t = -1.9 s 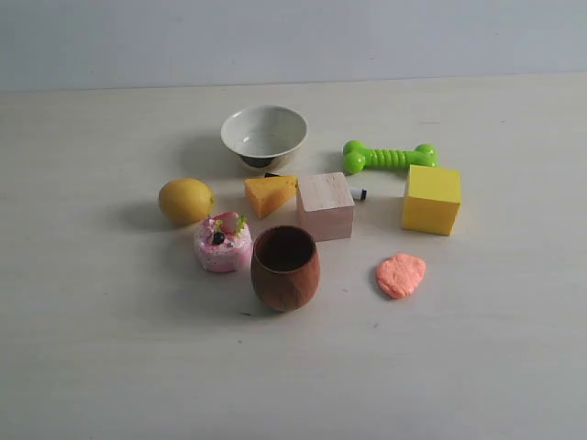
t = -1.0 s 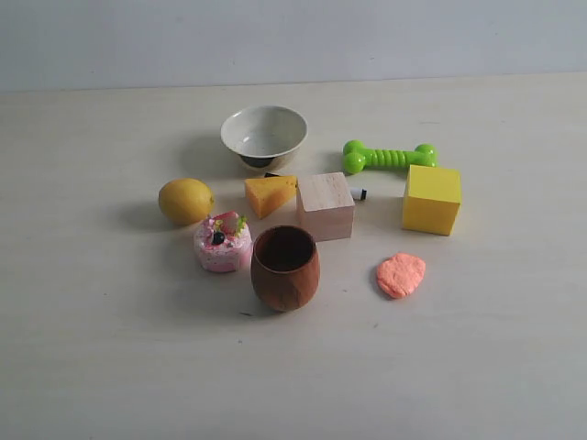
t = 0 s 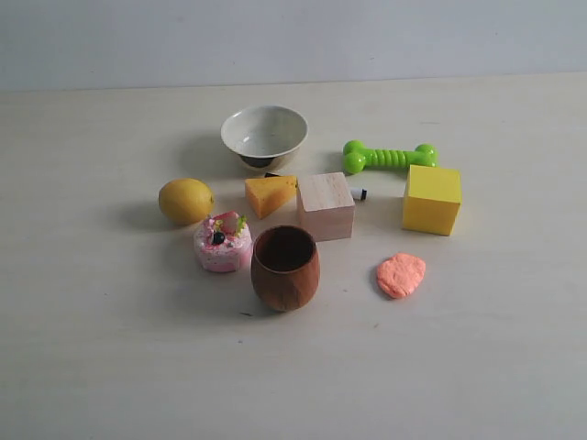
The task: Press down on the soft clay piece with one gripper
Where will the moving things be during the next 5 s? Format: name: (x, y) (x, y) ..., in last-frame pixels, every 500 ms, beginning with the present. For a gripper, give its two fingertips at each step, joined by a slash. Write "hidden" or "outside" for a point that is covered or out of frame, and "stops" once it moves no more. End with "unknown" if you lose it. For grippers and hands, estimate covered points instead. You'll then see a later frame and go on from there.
robot's right gripper: outside outside outside (584, 51)/(584, 51) (537, 37)/(538, 37) (438, 190)/(439, 190) (411, 233)/(412, 233) (391, 233)/(392, 233) (411, 248)/(411, 248) (410, 259)/(410, 259) (404, 270)/(404, 270)

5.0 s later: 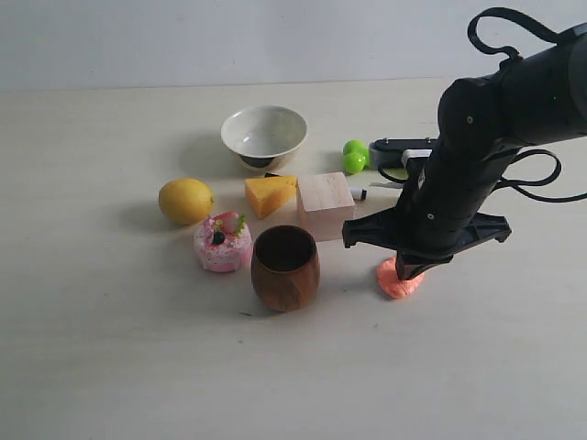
robot's right gripper: (404, 271)/(404, 271) (400, 279)/(400, 279) (399, 287)/(399, 287) (398, 288)/(399, 288) (398, 290)/(398, 290) (398, 291)/(398, 291) (396, 286)/(397, 286) (396, 282)/(396, 282) (396, 280)/(396, 280) (391, 277)/(392, 277) (390, 275)/(391, 275)

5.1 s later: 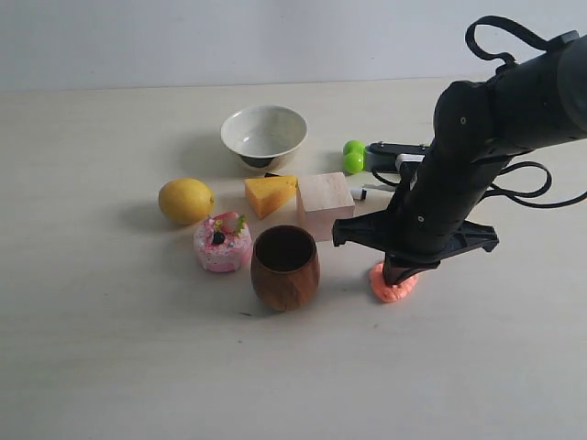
robot's right gripper: (390, 275)/(391, 275) (391, 167)/(392, 168) (444, 52)/(445, 52) outside outside outside outside stops

